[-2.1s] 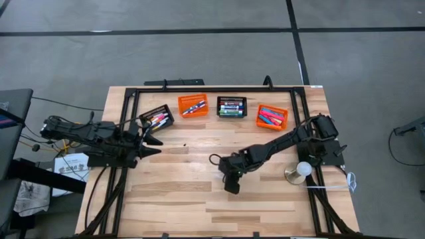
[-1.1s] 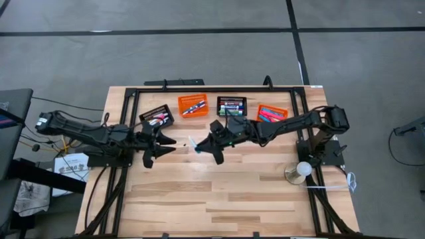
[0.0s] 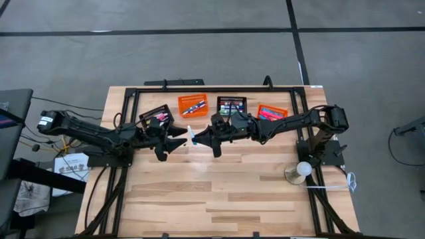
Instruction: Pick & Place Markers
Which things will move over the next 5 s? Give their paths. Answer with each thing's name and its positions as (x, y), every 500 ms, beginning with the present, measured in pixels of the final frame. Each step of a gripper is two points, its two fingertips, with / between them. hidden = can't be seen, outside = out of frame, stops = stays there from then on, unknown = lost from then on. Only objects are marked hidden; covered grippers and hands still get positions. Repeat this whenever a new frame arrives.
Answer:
white marker with light blue cap: (192, 135) (192, 133) (184, 135) (181, 136) (181, 136) (181, 135) (182, 135) (174, 132) (170, 132) hidden (155, 120)
robot's left gripper: (188, 130)/(187, 139) (189, 128)/(187, 137) (191, 125)/(189, 133) (190, 129)/(188, 136) (187, 130)/(186, 135) (187, 130)/(187, 131) (187, 130)/(187, 132) (181, 127)/(181, 128) (176, 129)/(176, 130) (172, 127)/(173, 128) (167, 115)/(167, 116)
robot's right gripper: (193, 139)/(193, 138) (193, 137)/(193, 136) (184, 138)/(184, 138) (183, 139)/(183, 139) (183, 137)/(183, 136) (183, 136)/(183, 135) (185, 141)/(184, 138) (189, 144)/(187, 139) (192, 149)/(190, 145) (195, 138)/(193, 134) (221, 126)/(221, 121)

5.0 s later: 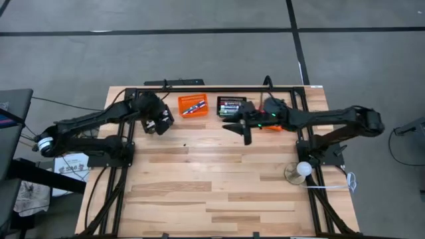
robot's left gripper: (167, 115)/(167, 116) (161, 119)/(162, 121) (160, 118)/(161, 119) (161, 116)/(162, 120) (159, 105)/(163, 110) (156, 108)/(158, 113) (153, 115)/(152, 121) (157, 125)/(156, 132) (161, 132)/(159, 139) (167, 133)/(166, 139) (168, 133)/(168, 139)
robot's right gripper: (221, 126)/(221, 121) (240, 131)/(240, 126) (240, 133)/(240, 128) (240, 131)/(240, 127) (240, 129)/(240, 125) (247, 127)/(246, 123) (262, 126)/(261, 121) (268, 128)/(267, 124) (267, 131)/(266, 127) (265, 131)/(264, 127) (263, 136)/(263, 131)

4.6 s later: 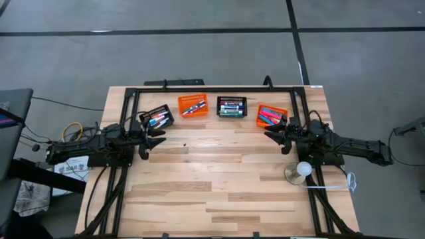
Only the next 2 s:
robot's left gripper: (167, 133)/(166, 139) (169, 134)/(169, 140) (170, 142)/(168, 148) (167, 135)/(167, 142) (166, 133)/(166, 140)
robot's right gripper: (264, 133)/(264, 128) (263, 136)/(263, 131) (263, 136)/(263, 131) (264, 142)/(263, 137) (264, 141)/(263, 136)

